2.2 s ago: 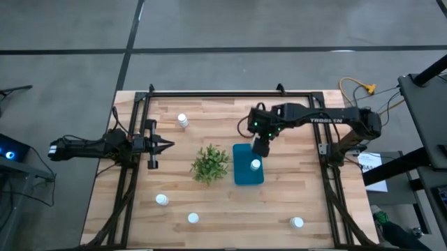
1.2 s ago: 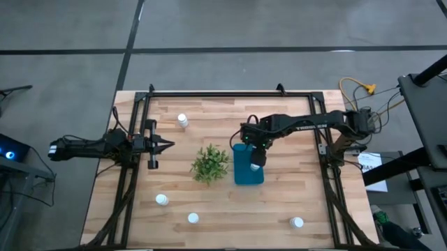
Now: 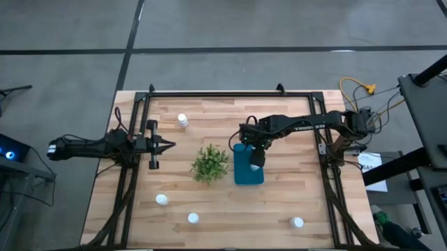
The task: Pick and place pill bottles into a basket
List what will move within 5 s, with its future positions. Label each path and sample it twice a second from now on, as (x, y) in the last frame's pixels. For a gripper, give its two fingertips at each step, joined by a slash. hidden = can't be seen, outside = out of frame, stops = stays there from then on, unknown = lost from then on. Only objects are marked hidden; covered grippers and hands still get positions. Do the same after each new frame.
robot's right gripper: (254, 153)/(256, 146) (254, 154)/(256, 147) (254, 155)/(256, 146) (254, 155)/(256, 146) (258, 161)/(260, 152) (264, 173)/(265, 164) (269, 188)/(275, 180) (276, 198)/(285, 192) (281, 205)/(291, 201) (291, 215)/(302, 213) (287, 219)/(296, 215)

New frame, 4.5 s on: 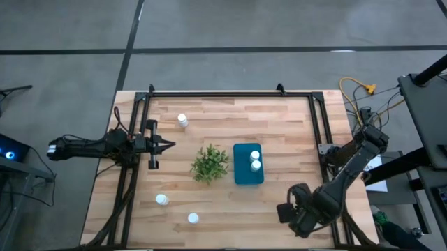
robot's right gripper: (291, 215)/(302, 213) (286, 219)/(295, 214) (285, 222)/(290, 213) (297, 230)/(298, 218) (298, 228)/(298, 216) (297, 230)/(298, 219) (297, 230)/(298, 219) (296, 230)/(297, 223) (289, 224)/(289, 216) (270, 206)/(270, 198) (262, 185)/(261, 178)

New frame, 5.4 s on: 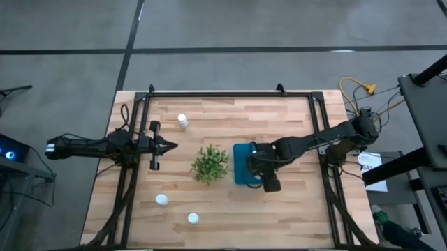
robot's right gripper: (262, 177)/(260, 170) (261, 178)/(258, 171) (261, 179)/(259, 171) (262, 181)/(259, 173) (264, 180)/(261, 172) (257, 179)/(253, 171) (253, 186)/(249, 178) (253, 187)/(249, 179) (257, 187)/(253, 179) (253, 187)/(250, 179) (234, 185)/(230, 176)

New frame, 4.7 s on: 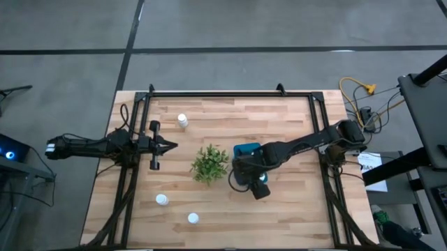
robot's left gripper: (178, 145)/(178, 145) (178, 145)/(178, 145) (178, 144)/(178, 144) (178, 144)/(178, 144) (180, 145)/(180, 145) (178, 144)/(178, 144) (178, 145)/(178, 145) (174, 153)/(174, 153) (171, 169)/(171, 169) (191, 187)/(191, 187) (183, 183)/(183, 183)
robot's right gripper: (247, 187)/(243, 179) (225, 182)/(222, 173) (218, 177)/(214, 168) (223, 173)/(220, 163) (246, 159)/(244, 149) (266, 149)/(265, 139) (279, 140)/(279, 137) stops

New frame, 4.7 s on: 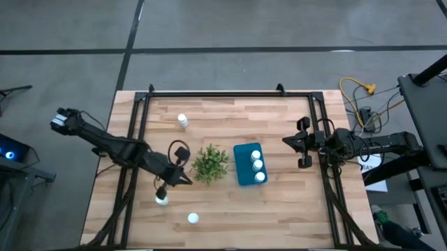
robot's left gripper: (193, 183)/(193, 183) (177, 187)/(177, 187) (158, 205)/(158, 205) (152, 202)/(152, 202) (154, 203)/(154, 203) (155, 199)/(155, 199) (159, 199)/(157, 202) (162, 196)/(157, 206) stops

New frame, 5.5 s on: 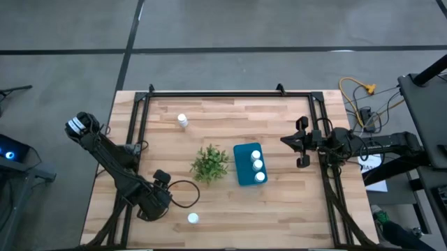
robot's left gripper: (167, 197)/(161, 208) (166, 198)/(161, 207) (165, 200)/(161, 207) (171, 202)/(167, 208) (182, 192)/(178, 199) (201, 188)/(196, 194) (218, 169)/(213, 176) (231, 151)/(227, 157) (242, 147)/(238, 153) (243, 148)/(239, 154) (249, 148)/(245, 154)

